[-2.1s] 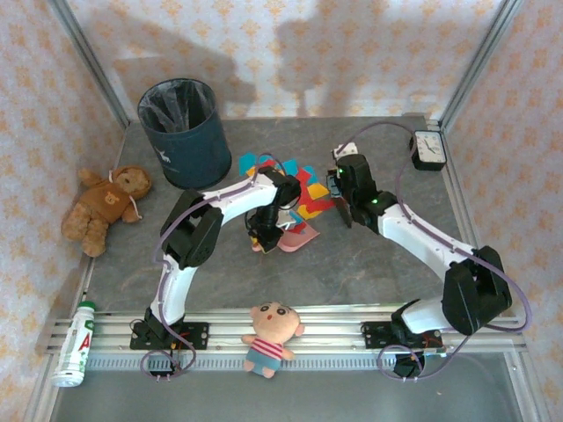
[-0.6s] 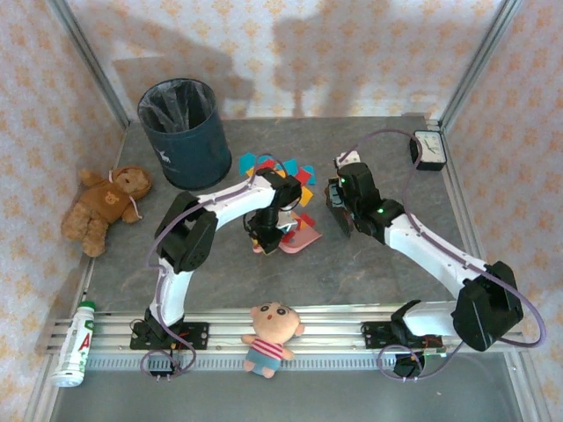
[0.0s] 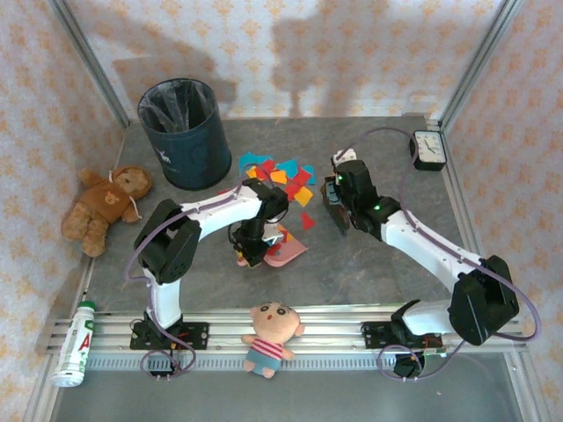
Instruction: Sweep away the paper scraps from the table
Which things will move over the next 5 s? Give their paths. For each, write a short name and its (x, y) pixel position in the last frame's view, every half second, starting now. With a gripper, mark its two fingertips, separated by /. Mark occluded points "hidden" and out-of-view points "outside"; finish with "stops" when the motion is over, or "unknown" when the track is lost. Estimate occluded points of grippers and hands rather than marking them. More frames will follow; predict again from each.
pink dustpan: (277, 246) (281, 244) (287, 240) (289, 237) (291, 228) (289, 201) (265, 154) (241, 116) (222, 98) (205, 88) (200, 85)
brown hand brush: (336, 206) (327, 207) (318, 211) (318, 214) (331, 213) (346, 208) (344, 212) (342, 216) stops
red paper scrap: (306, 221) (306, 221) (302, 223) (297, 228) (298, 222) (297, 191) (273, 143) (250, 105) (231, 87) (210, 78) (200, 79)
yellow paper scrap: (286, 236) (289, 233) (296, 229) (298, 230) (300, 224) (299, 196) (277, 148) (255, 109) (237, 90) (216, 81) (202, 80)
red paper scrap: (274, 248) (277, 246) (282, 242) (284, 239) (285, 231) (281, 207) (261, 163) (241, 127) (224, 108) (209, 97) (200, 92)
blue paper scrap: (271, 241) (274, 239) (281, 236) (283, 235) (283, 226) (280, 200) (259, 154) (238, 118) (219, 101) (201, 92) (193, 91)
robot's left gripper: (246, 261)/(250, 265) (251, 260)/(254, 263) (257, 255)/(260, 259) (259, 253)/(262, 257) (261, 246)/(264, 250) (257, 224)/(261, 228) (244, 183)/(249, 186) (227, 150)/(233, 152) (218, 138)/(223, 139) (212, 128)/(217, 126) (212, 122)/(216, 119)
robot's right gripper: (332, 178)/(339, 177) (322, 179)/(329, 177) (314, 184)/(321, 182) (311, 187)/(318, 185) (334, 184)/(341, 182) (349, 181)/(356, 181) (346, 186)/(353, 185) (342, 189)/(349, 188) stops

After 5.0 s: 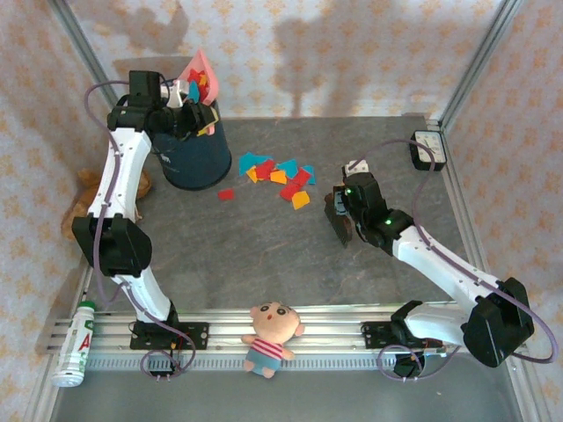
pink dustpan: (200, 85) (197, 82) (193, 79) (189, 76) (186, 76) (185, 77) (188, 80) (179, 95) (180, 126) (191, 149) (201, 160)
brown hand brush: (340, 216) (338, 215) (337, 215) (337, 214) (337, 214) (337, 215) (336, 215) (332, 203) (320, 183) (307, 172) (305, 174)
red paper scrap: (200, 79) (194, 81) (188, 84) hidden hidden hidden hidden hidden hidden hidden hidden
yellow paper scrap: (202, 80) (194, 78) (186, 78) hidden hidden hidden hidden hidden hidden hidden hidden
robot's left gripper: (213, 122)/(216, 119) (213, 114)/(215, 110) (215, 109)/(216, 105) (213, 101)/(212, 96) (211, 94)/(209, 89) (207, 91)/(203, 87) (212, 97)/(209, 93) (200, 123)/(202, 119) (189, 171)/(194, 170) (196, 193)/(202, 193) (204, 201)/(209, 201)
robot's right gripper: (340, 188)/(347, 187) (338, 186)/(345, 186) (338, 186)/(344, 186) (337, 186)/(344, 186) (337, 187)/(344, 186) (337, 186)/(344, 186) (337, 186)/(344, 185) (343, 177)/(349, 178) (340, 154)/(345, 157) (328, 141)/(332, 144) (327, 149)/(331, 153)

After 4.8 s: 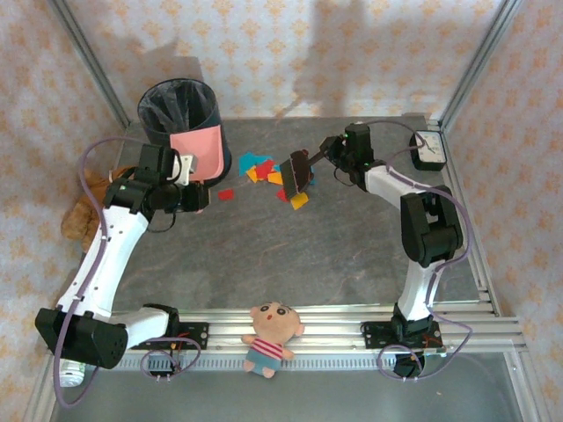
pink dustpan: (197, 157) (209, 164) (225, 171) (245, 181) (264, 205) (276, 235) (283, 238) (290, 241) (297, 239) (293, 237) (290, 234)
brown hand brush: (302, 170) (311, 180) (321, 189) (330, 192) (354, 198) (363, 207) (353, 207) (343, 208) (332, 211) (331, 211) (334, 205)
yellow paper scrap: (299, 200) (306, 209) (317, 220) (325, 224) (325, 224) (325, 224) (324, 225) (322, 225) (313, 228) (295, 220) (292, 215)
red paper scrap: (287, 193) (293, 201) (305, 211) (313, 215) (315, 215) (315, 215) (314, 216) (313, 216) (310, 218) hidden hidden
blue paper scrap: (308, 176) hidden (326, 186) stops
blue paper scrap: (284, 170) (292, 176) (303, 185) stops
yellow paper scrap: (275, 178) (283, 185) (294, 193) (298, 197) (298, 197) (298, 197) hidden hidden hidden hidden hidden
robot's left gripper: (200, 198)/(206, 198) (209, 203)/(214, 203) (220, 208)/(226, 209) (231, 215)/(236, 217) (241, 234)/(246, 236) (245, 251)/(249, 255) (254, 260)/(257, 264) (261, 259)/(264, 263) (268, 254)/(272, 257) (267, 254)/(270, 257) (256, 250)/(259, 253)
robot's right gripper: (324, 145)/(328, 148) (336, 158)/(340, 162) (345, 165)/(349, 168) (348, 161)/(353, 164) (370, 166)/(377, 168) (367, 175)/(374, 175) (356, 180)/(363, 180) (346, 179)/(353, 179) (335, 182)/(341, 181) (332, 186)/(338, 185) (352, 170)/(359, 170)

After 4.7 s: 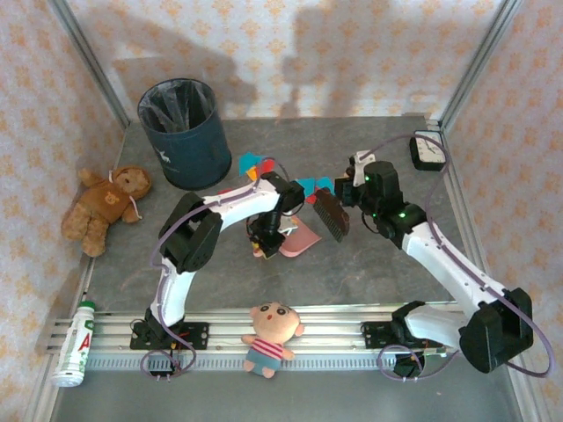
pink dustpan: (290, 236) (290, 233) (290, 229) (290, 225) (290, 225) (289, 226) (286, 226) (286, 226) (286, 226) (286, 225) (286, 221)
brown hand brush: (333, 210) (335, 201) (336, 193) (337, 184) (327, 199) (328, 206) (336, 196) (331, 185) (318, 190) (314, 197) (317, 194)
yellow paper scrap: (291, 220) (292, 212) (292, 204) (293, 196) (293, 196) (295, 196) (296, 196) (296, 196) (290, 202) (286, 206) (284, 203)
red paper scrap: (314, 196) (313, 196) (313, 197) (312, 197) (300, 204) (296, 209) (294, 210) (294, 209) (290, 210) (287, 211) (286, 206)
blue paper scrap: (324, 186) (323, 186) (322, 187) (321, 187) (311, 203) (308, 211) (308, 212) (307, 212) (302, 215) (297, 218) (295, 216)
blue paper scrap: (305, 186) (305, 186) (305, 186) (304, 186) (303, 190) (306, 198) (307, 199) (307, 199) (303, 205) (299, 212) (298, 211)
robot's left gripper: (261, 252)/(265, 256) (255, 248)/(259, 252) (260, 245)/(263, 248) (264, 242)/(268, 245) stops
robot's right gripper: (339, 181)/(345, 180) (357, 162)/(364, 162) (353, 153)/(359, 153) (334, 158)/(341, 156) (319, 176)/(325, 173) (325, 179)/(331, 176) (342, 164)/(349, 163) (327, 158)/(334, 156) (312, 164)/(318, 162) (311, 172)/(317, 170) (319, 165)/(325, 163)

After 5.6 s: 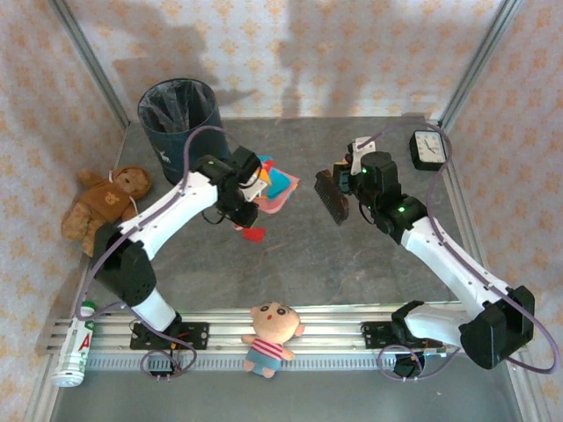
pink dustpan: (268, 192) (243, 180) (231, 182) (237, 190) (253, 201) (266, 222) (281, 229) stops
brown hand brush: (334, 193) (304, 212) (284, 219) (292, 216) (319, 206) (331, 205) (352, 200) (337, 196) (326, 195) (319, 199) (313, 202)
yellow paper scrap: (263, 178) (236, 167) (224, 169) (230, 177) (247, 187) hidden hidden hidden hidden hidden hidden
red paper scrap: (253, 233) (253, 233) (251, 232) (270, 222) (303, 205) (312, 205) (312, 205) (312, 205) (309, 206) (301, 209) (293, 213)
red paper scrap: (266, 175) (238, 160) (228, 164) (235, 173) (253, 185) (268, 206) (283, 214) (287, 215) stops
blue paper scrap: (277, 186) (249, 174) (238, 179) (243, 188) (259, 200) (273, 221) (287, 229) stops
blue paper scrap: (278, 179) (250, 168) (239, 172) (244, 182) (261, 195) (275, 216) (289, 225) stops
robot's left gripper: (244, 220)/(249, 222) (212, 209)/(218, 211) (207, 212)/(212, 214) (210, 216)/(215, 218) (227, 229)/(232, 231) (240, 243)/(244, 246) (253, 247)/(257, 250) (258, 247)/(262, 251) (261, 246)/(265, 249) (261, 245)/(265, 248) (256, 246)/(260, 249)
robot's right gripper: (338, 165)/(345, 164) (297, 189)/(302, 187) (279, 191)/(284, 190) (290, 183)/(295, 182) (322, 174)/(328, 173) (334, 174)/(341, 173) (351, 168)/(358, 168) (332, 166)/(339, 165) (318, 168)/(325, 166) (306, 175)/(312, 172) (311, 175)/(317, 173)

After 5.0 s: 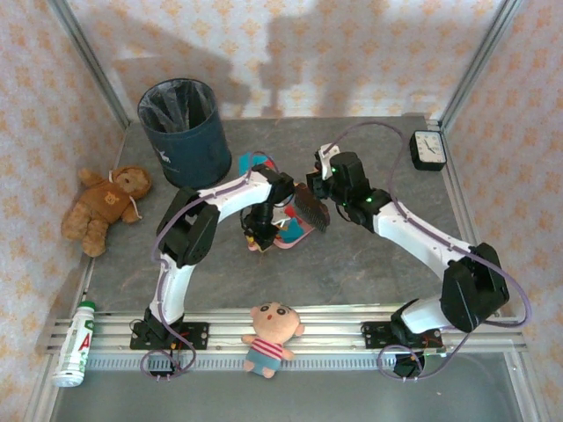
pink dustpan: (285, 229) (275, 222) (266, 215) (267, 214) (268, 213) (269, 213) (270, 214) (271, 197) (274, 152) (249, 116) (230, 95)
brown hand brush: (313, 202) (318, 190) (322, 178) (303, 178) (288, 180) (289, 189) (298, 191) (319, 186) (338, 205) (342, 209) (342, 209)
yellow paper scrap: hidden hidden hidden hidden hidden hidden hidden hidden (265, 149) (244, 123) (229, 104)
red paper scrap: (293, 213) (283, 207) (274, 201) (274, 199) (273, 198) (271, 200) (270, 200) (269, 181) (270, 135) (242, 101) (221, 83)
red paper scrap: (288, 215) (278, 208) (268, 201) (269, 200) (270, 199) (269, 200) (268, 201) (267, 183) (267, 137) (240, 104) (219, 85)
blue paper scrap: (290, 231) (282, 224) (274, 217) (275, 216) (276, 216) (275, 217) (276, 217) (277, 198) (278, 152) (258, 117) (242, 98)
blue paper scrap: (293, 228) (285, 221) (276, 214) (277, 212) (278, 211) (277, 213) (277, 213) (279, 193) (281, 146) (259, 111) (242, 91)
yellow paper scrap: hidden hidden (289, 186) (284, 189) (279, 192) (276, 198) (276, 199) (274, 179) (278, 132) (250, 97) (228, 77)
robot's left gripper: (256, 246)/(260, 249) (242, 244)/(246, 247) (242, 236)/(246, 239) (244, 233)/(248, 236) (245, 233)/(249, 235) (244, 234)/(248, 236) (244, 236)/(248, 238) (245, 225)/(249, 227) (250, 185)/(255, 187) (240, 148)/(245, 149) (222, 128)/(227, 127)
robot's right gripper: (311, 175)/(317, 173) (326, 162)/(333, 161) (319, 146)/(326, 146) (295, 145)/(301, 143) (278, 155)/(284, 152) (279, 163)/(284, 160) (290, 165)/(296, 163) (321, 155)/(328, 153) (343, 178)/(350, 177) stops

